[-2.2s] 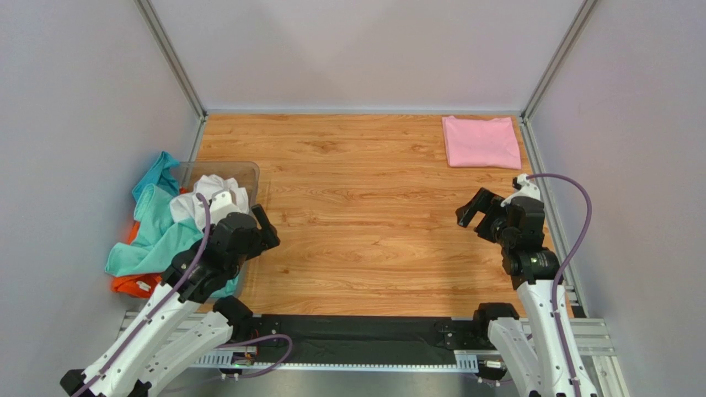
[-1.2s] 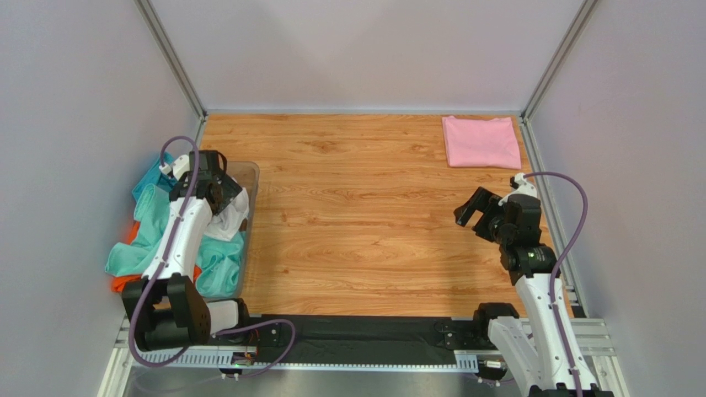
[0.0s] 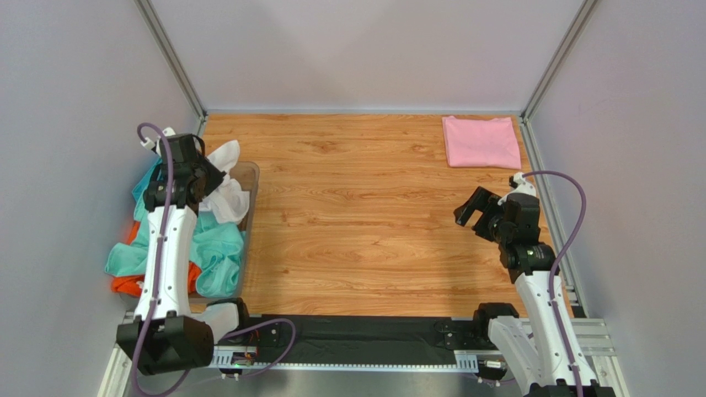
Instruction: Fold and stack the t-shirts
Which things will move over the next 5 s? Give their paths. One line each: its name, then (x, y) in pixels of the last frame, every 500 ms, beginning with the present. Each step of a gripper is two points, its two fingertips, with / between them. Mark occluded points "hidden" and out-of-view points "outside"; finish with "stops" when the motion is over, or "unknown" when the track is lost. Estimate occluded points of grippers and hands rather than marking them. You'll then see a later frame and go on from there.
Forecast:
white t-shirt: (223, 190) (257, 172) (352, 183) (406, 222) (377, 251) (369, 257) (366, 252) (362, 220) (368, 172) (368, 147) (374, 135)
robot's left gripper: (218, 177)/(218, 177) (274, 121)/(274, 121) (384, 97)/(384, 97) (350, 166)/(350, 166) (308, 216)/(308, 216) (306, 224)/(306, 224) (304, 226)/(304, 226) (308, 176)/(308, 176) (297, 107)/(297, 107) (312, 78)/(312, 78) (305, 70)/(305, 70)
robot's right gripper: (457, 211)/(485, 224) (457, 210)/(484, 223) (459, 209)/(488, 223) (460, 210)/(488, 223) (423, 248)/(454, 254) (413, 292)/(445, 293) (424, 297)/(426, 297) (429, 217)/(429, 217) (478, 153)/(478, 153) (462, 103)/(462, 103) (466, 95)/(466, 95)

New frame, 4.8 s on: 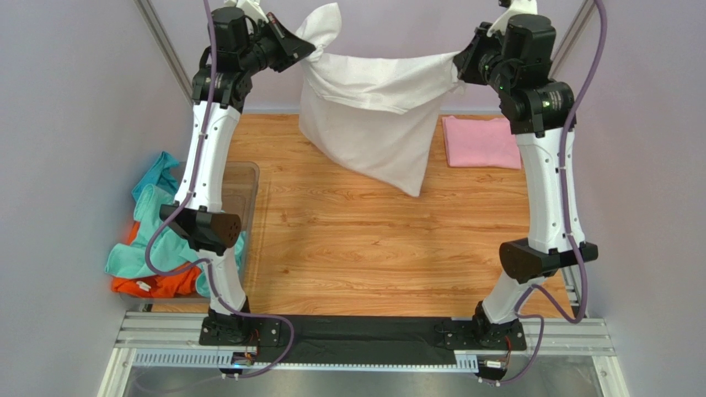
white t-shirt: (374, 108) (375, 168) (381, 229) (381, 230) (381, 230) (385, 226) (387, 225) (387, 225) (387, 225) (387, 225) (384, 231)
robot's left gripper: (313, 46)/(313, 46) (305, 163)/(305, 162) (291, 215)/(314, 204) (317, 227)/(343, 222) (306, 253)/(333, 249) (282, 274)/(307, 268) (284, 267)/(310, 261) (292, 267)/(303, 264) (301, 263)/(301, 263) (300, 258)/(300, 258) (298, 252)/(298, 252)
robot's right gripper: (461, 58)/(461, 58) (455, 189)/(455, 189) (435, 235)/(467, 243) (400, 234)/(429, 236) (384, 235)/(413, 237) (399, 223)/(427, 230) (399, 227)/(428, 229) (368, 294)/(390, 273) (345, 309)/(355, 292) (349, 295)/(350, 294) (357, 303)/(357, 303)

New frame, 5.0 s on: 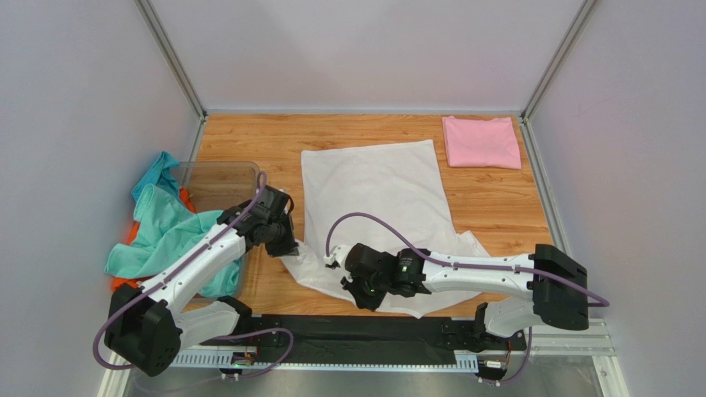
robot's left gripper: (297, 252)/(297, 252) (273, 273)/(299, 266) (294, 267)/(321, 260) (293, 283)/(321, 276) (285, 266)/(314, 259) (309, 261)/(337, 256) (314, 275)/(342, 269) (331, 224)/(356, 217) (333, 180)/(358, 178) (333, 228)/(358, 225) (315, 224)/(339, 217)
robot's right gripper: (359, 305)/(359, 305) (360, 334)/(373, 305) (356, 278)/(380, 259) (386, 249)/(414, 246) (400, 252)/(429, 253) (396, 202)/(425, 204) (403, 210)/(432, 213) (396, 256)/(426, 258) (383, 255)/(414, 256) (414, 227)/(445, 235) (398, 249)/(427, 255)

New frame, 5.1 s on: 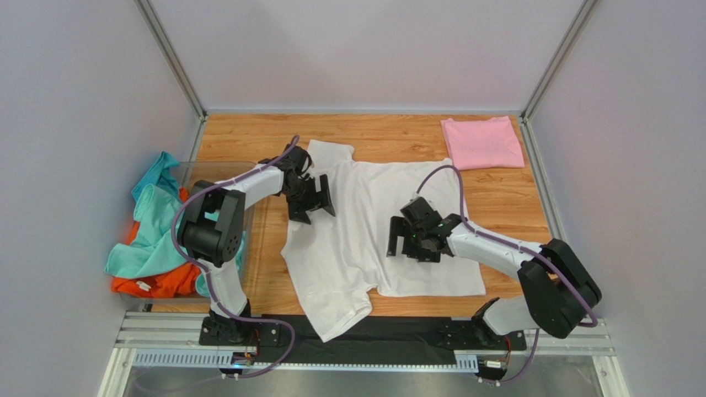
white t-shirt: (375, 233) (366, 235) (365, 235) (360, 235) (360, 235) (360, 235) (358, 231) (353, 221) stops
robot's left gripper: (311, 222)/(334, 214) (300, 213)/(324, 207) (302, 208)/(326, 202) (287, 208)/(312, 201) (291, 202)/(317, 195) (302, 183)/(326, 174) (298, 174)/(322, 165) (291, 162)/(314, 152) (283, 148)/(311, 139) (284, 273)/(314, 270) (275, 318)/(301, 312)
robot's right gripper: (388, 254)/(418, 259) (392, 231)/(422, 237) (422, 207)/(451, 215) (430, 210)/(458, 218) (426, 195)/(455, 203) (418, 175)/(445, 181) (412, 169)/(439, 173) (409, 163)/(435, 167) (415, 160)/(445, 164) (426, 215)/(456, 223) (425, 223)/(455, 231)

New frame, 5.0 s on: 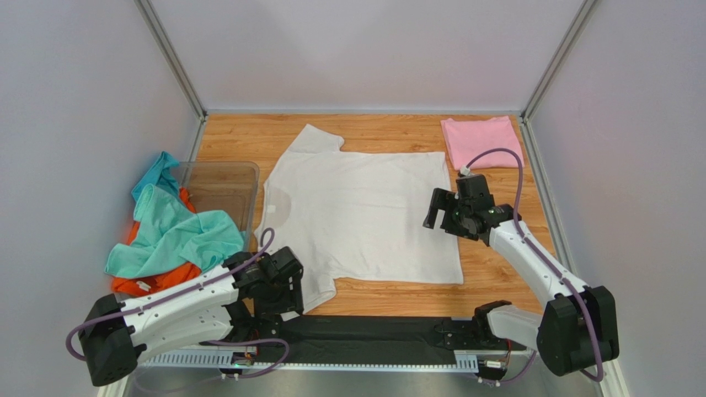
white t-shirt: (353, 218) (353, 218) (353, 218) (353, 217) (353, 217) (353, 216) (354, 212) (355, 205) (355, 201) stops
robot's left gripper: (275, 318)/(301, 312) (285, 320)/(297, 317) (290, 320)/(290, 320) (294, 305)/(294, 305) (294, 300)/(294, 300) (294, 295)/(294, 295) (299, 269)/(299, 269) (298, 237)/(298, 237) (292, 220)/(292, 220) (294, 209)/(294, 209) (294, 199)/(294, 198)
robot's right gripper: (425, 223)/(455, 231) (425, 226)/(454, 234) (426, 230)/(456, 240) (436, 260)/(463, 278) (441, 275)/(457, 288) (449, 279)/(449, 279) (447, 255)/(447, 255) (443, 233)/(443, 233) (445, 216)/(445, 216) (447, 212)/(447, 212) (446, 208)/(447, 209)

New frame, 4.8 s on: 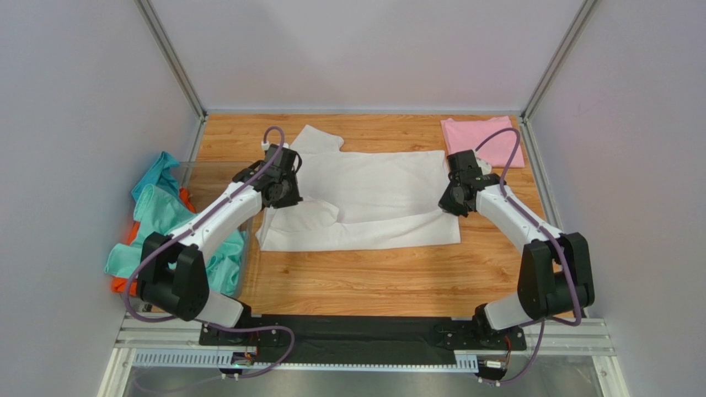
white t-shirt: (355, 197) (355, 195) (355, 195) (357, 204) (358, 220) (359, 240) stops
robot's left gripper: (294, 201)/(294, 201) (287, 198)/(310, 193) (299, 220)/(325, 211) (306, 237)/(331, 229) (308, 270)/(334, 262) (295, 262)/(324, 255) (282, 190)/(312, 183) (299, 157)/(322, 148) (296, 162)/(317, 154) (295, 163)/(310, 159) (301, 163)/(310, 162)
robot's right gripper: (447, 209)/(447, 209) (433, 197)/(459, 211) (424, 209)/(451, 222) (417, 221)/(444, 231) (427, 248)/(454, 262) (433, 239)/(462, 255) (456, 206)/(488, 223) (450, 218)/(483, 230) (447, 224)/(479, 234) stops

